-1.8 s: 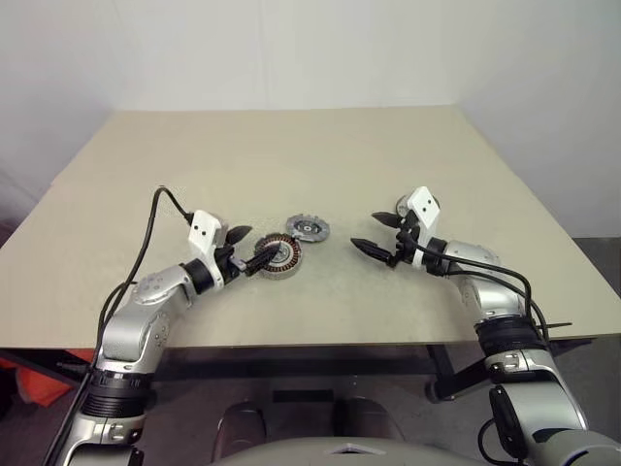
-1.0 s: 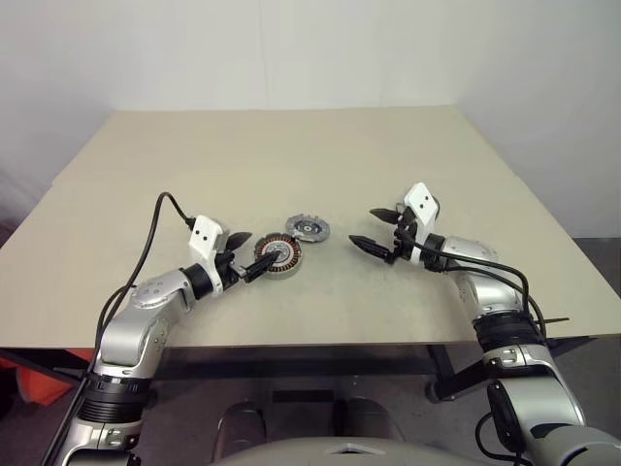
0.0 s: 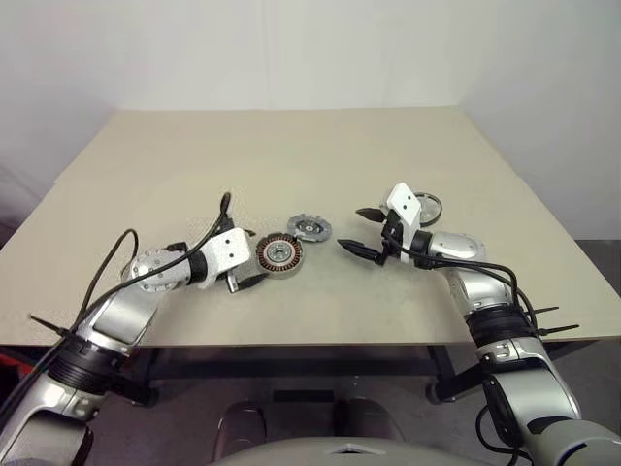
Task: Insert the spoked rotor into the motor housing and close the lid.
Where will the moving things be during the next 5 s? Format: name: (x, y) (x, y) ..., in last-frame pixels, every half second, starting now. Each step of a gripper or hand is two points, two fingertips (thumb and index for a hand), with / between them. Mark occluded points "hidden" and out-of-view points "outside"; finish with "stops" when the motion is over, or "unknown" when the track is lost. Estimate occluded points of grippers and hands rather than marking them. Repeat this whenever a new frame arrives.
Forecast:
motor housing with copper coils: (279, 255) (280, 255) (283, 255) (289, 254) (291, 253) stops
gray motor lid: (309, 228) (309, 228) (313, 228) (319, 228) (321, 228) stops
spoked rotor: (420, 209) (421, 209) (425, 210) (433, 213) (436, 214) (439, 216) stops
left gripper: (269, 275)/(256, 234) (265, 282)/(264, 239) (258, 275)/(269, 235) (261, 266)/(283, 233) (266, 272)/(293, 237) (260, 279)/(288, 244) (262, 271)/(291, 236) (267, 260)/(296, 227) (261, 263)/(292, 230) (258, 265)/(288, 235) (267, 258)/(284, 243)
right gripper: (337, 240)/(355, 211) (343, 239)/(361, 206) (347, 237)/(365, 203) (347, 235)/(366, 204) (347, 235)/(370, 205) (347, 231)/(371, 202) stops

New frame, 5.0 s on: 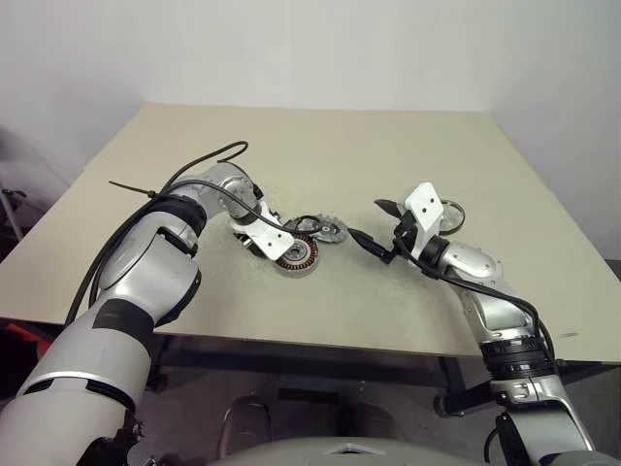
motor housing with copper coils: (296, 254) (295, 243) (297, 238) (309, 243) (327, 248) (346, 243) (363, 243) (368, 258) (368, 262) stops
gray motor lid: (326, 229) (291, 214) (279, 209) (292, 214) (310, 217) (329, 216) (347, 218) (355, 224) stops
left gripper: (267, 258)/(284, 243) (270, 248)/(284, 237) (273, 243)/(286, 234) (286, 247)/(299, 239) (304, 250)/(317, 243) (322, 246)/(335, 238) (339, 246)/(353, 239) (344, 259)/(358, 253) (339, 255)/(354, 248) (324, 241)/(332, 230) (314, 220)/(310, 207)
right gripper: (347, 228)/(374, 201) (346, 228)/(373, 201) (348, 222)/(376, 195) (354, 206)/(385, 180) (359, 196)/(392, 171) (361, 196)/(396, 171) (363, 195)/(399, 171) (362, 194)/(398, 170) (360, 193)/(396, 169) (352, 194)/(386, 170) (370, 206)/(400, 182)

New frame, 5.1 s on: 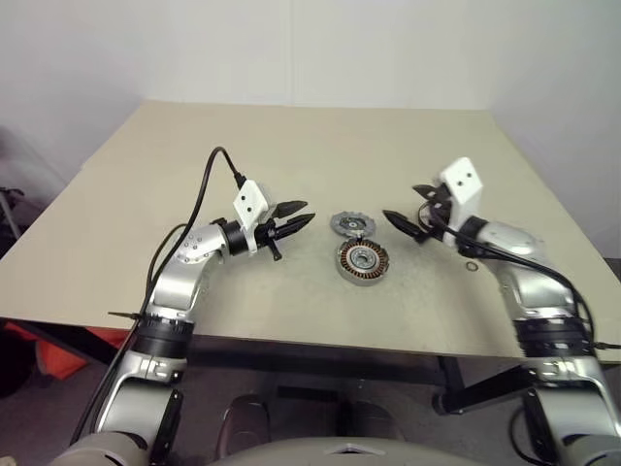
small metal ring: (472, 266) (466, 263) (464, 262) (460, 262) (438, 256) (370, 243) (353, 255) stops
left gripper: (315, 214)/(309, 202) (315, 198)/(307, 190) (327, 213)/(318, 204) (323, 214)/(315, 205) (319, 214)/(311, 205) (316, 211)/(306, 203) (312, 211)/(303, 204) (310, 212)/(300, 205) stops
right gripper: (382, 211)/(411, 186) (431, 262)/(463, 242) (450, 259)/(481, 243) (451, 260)/(469, 251) (433, 256)/(442, 252) (368, 243)/(375, 238) (350, 257)/(356, 250) (350, 258)/(356, 252) (343, 260)/(355, 246) (346, 245)/(354, 238) (347, 244)/(353, 239)

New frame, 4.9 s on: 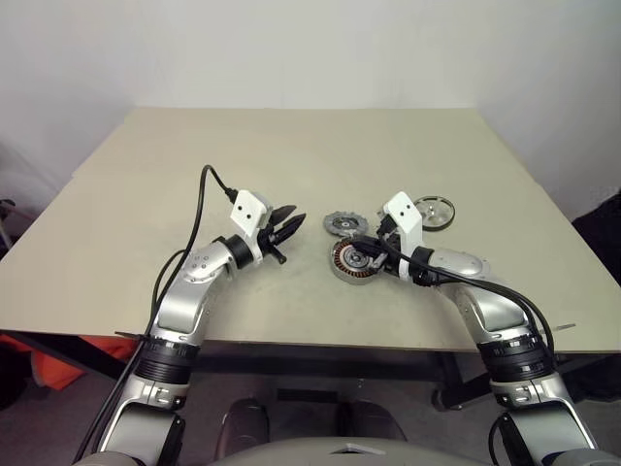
motor housing with copper coils: (355, 261) (355, 261) (355, 261) (355, 261) (312, 243) (275, 230) (271, 230) (269, 230) (273, 229) (278, 228) (279, 228)
gray motor lid: (346, 224) (346, 224) (346, 224) (346, 224) (306, 216) (265, 205) (258, 202) (256, 202) (260, 201) (265, 200) (267, 200)
small metal ring: (356, 257) (356, 257) (356, 257) (356, 257) hidden hidden hidden hidden (273, 225) (278, 224) (279, 224)
left gripper: (307, 214)/(297, 206) (304, 216)/(295, 208) (304, 216)/(295, 208) (305, 216)/(295, 209) (305, 217)/(295, 209) (305, 219)/(295, 211) (300, 221)/(291, 213) (288, 229)/(278, 218) (264, 219)/(260, 203) (245, 232)/(250, 197) (248, 236)/(260, 203)
right gripper: (347, 241)/(353, 236) (347, 255)/(353, 250) (374, 236)/(380, 231) (400, 217)/(407, 212) (434, 209)/(442, 203) (451, 209)/(460, 204) (407, 208)/(414, 203) (358, 216)/(364, 211) (351, 218)/(358, 214) (353, 217)/(360, 214) (358, 217)/(365, 214)
human hand: outside outside outside (374, 228)/(323, 235) (332, 225)/(282, 220) (441, 165)/(411, 170) (575, 168)/(564, 182) (619, 210)/(616, 218) (619, 204)/(618, 214) (619, 200)/(619, 211) outside

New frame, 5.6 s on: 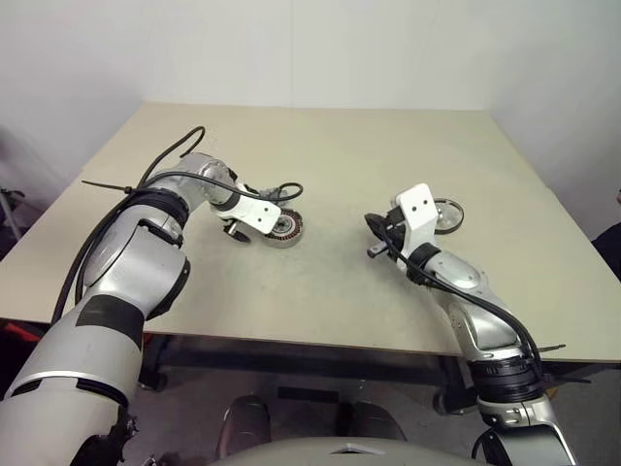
motor housing with copper coils: (281, 228) (281, 228) (282, 227) (278, 218) (297, 234) (322, 245) (350, 243) (362, 248) (362, 249) (363, 251) (356, 249)
gray motor lid: (270, 199) (270, 199) (270, 199) (255, 198) (274, 207) (300, 214) (331, 212) (345, 214) (346, 216) (348, 217) (340, 216)
small metal ring: (281, 224) (281, 224) (282, 224) hidden (296, 230) (323, 239) (351, 239) (362, 244) (363, 246) (364, 247) (357, 246)
left gripper: (251, 242)/(272, 211) (258, 239)/(274, 217) (261, 234)/(273, 222) (260, 231)/(272, 220) (275, 239)/(287, 230) (298, 248)/(310, 240) (325, 247)/(338, 239) (332, 244)/(344, 233) (325, 232)/(335, 217) (319, 213)/(321, 198) (307, 205)/(303, 194)
right gripper: (365, 217)/(372, 214) (366, 216)/(372, 213) (365, 216)/(372, 213) (365, 213)/(372, 210) (366, 210)/(374, 207) (389, 195)/(397, 192) (391, 195)/(399, 192) (393, 194)/(401, 191) (394, 192)/(402, 189) (409, 191)/(417, 188) (427, 200)/(436, 197)
human hand: outside outside outside outside outside outside outside outside outside (578, 208)/(571, 203) (507, 202)/(499, 199)

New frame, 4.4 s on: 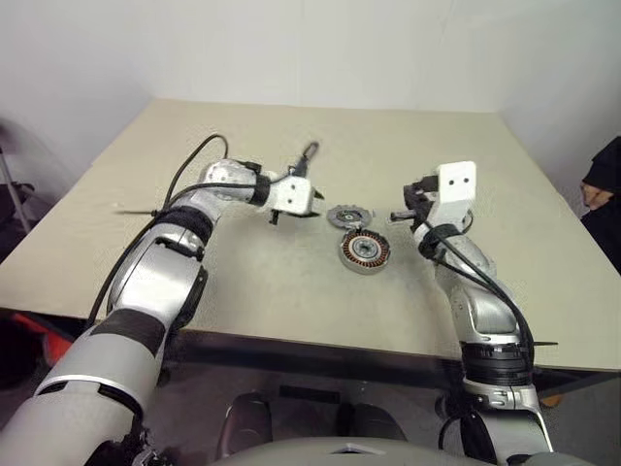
motor housing with copper coils: (365, 251) (358, 250) (350, 248) (347, 248) (347, 248) (347, 248) (351, 248) stops
gray motor lid: (349, 217) (342, 216) (334, 215) (331, 215) (331, 215) (331, 215) (335, 215) stops
spoked rotor: (450, 219) (441, 215) (431, 211) (383, 201) (331, 214) (287, 225) (289, 223) (293, 222) stops
small metal ring: (366, 248) (358, 246) (350, 244) (347, 244) (347, 244) (347, 244) (352, 244) stops
left gripper: (321, 215)/(325, 199) (309, 207)/(306, 195) (298, 199)/(288, 190) (288, 198)/(276, 190) (278, 202)/(266, 193) (269, 207)/(258, 198) (278, 215)/(268, 193) (285, 207)/(269, 195) (283, 204)/(268, 209) (291, 207)/(279, 219) (296, 217)/(288, 227)
right gripper: (406, 189)/(413, 186) (424, 199)/(432, 195) (442, 208)/(451, 204) (435, 214)/(443, 210) (398, 218)/(406, 214) (367, 226)/(373, 221) (366, 228)/(373, 224) (370, 228)/(376, 224) (372, 224)/(378, 220) (371, 220)/(377, 215) (371, 215)/(377, 210)
human hand: (592, 209)/(586, 204) (522, 203)/(513, 200) (451, 197)/(441, 196) (423, 184)/(412, 183) (472, 185)/(460, 186) (530, 190)/(524, 195) (582, 202)/(582, 210) (602, 202)/(600, 209) (599, 197)/(597, 203) (595, 193)/(593, 200) (596, 191)/(594, 198)

